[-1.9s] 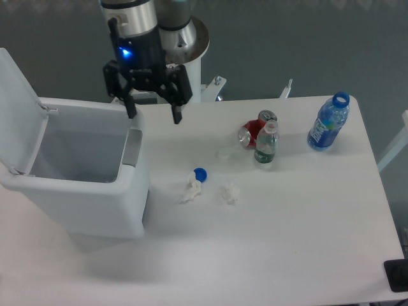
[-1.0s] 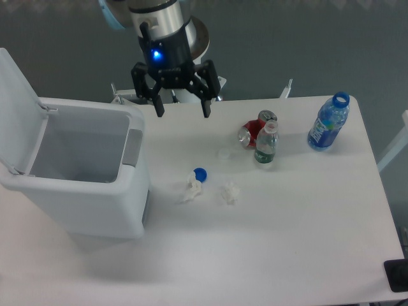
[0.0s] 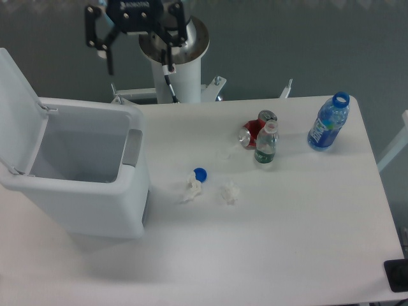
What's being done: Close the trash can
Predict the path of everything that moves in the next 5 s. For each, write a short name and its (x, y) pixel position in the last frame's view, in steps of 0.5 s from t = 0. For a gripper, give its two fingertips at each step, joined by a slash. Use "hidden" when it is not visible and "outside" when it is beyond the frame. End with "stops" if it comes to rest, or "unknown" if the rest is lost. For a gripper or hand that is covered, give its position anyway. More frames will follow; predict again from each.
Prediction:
gripper: (168, 71)/(115, 74) (128, 49)/(68, 44) (93, 57)/(46, 49) (68, 62)/(46, 57) (63, 65)/(41, 59) (48, 51)/(41, 49) (23, 32)/(17, 29) outside outside outside outside

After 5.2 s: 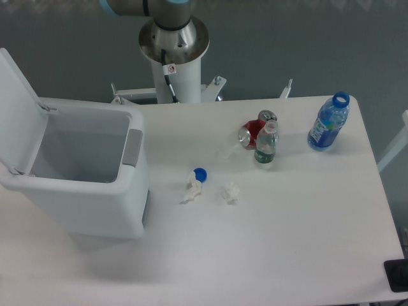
white trash can lid: (14, 113) (14, 113) (14, 113) (14, 113) (14, 113) (17, 113) (22, 113) (34, 119) (49, 126) (57, 135) (64, 138)
gripper: outside outside outside outside outside outside outside outside (34, 119)/(28, 116) (63, 128)/(58, 126) (92, 135)/(87, 134)

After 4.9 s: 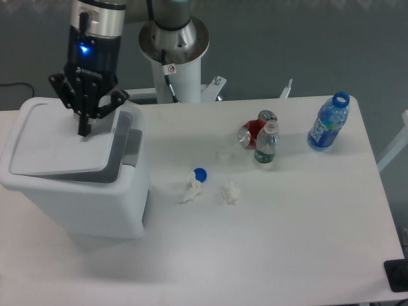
gripper: (88, 134)/(82, 133) (108, 138)/(103, 137) (118, 139)/(112, 138) (119, 142)/(114, 141) (119, 145)/(114, 144) (120, 147)/(114, 145) (121, 147)/(115, 145) (120, 147)/(115, 146) (122, 150)/(116, 149) (122, 150)/(116, 149) (125, 141)/(111, 138)

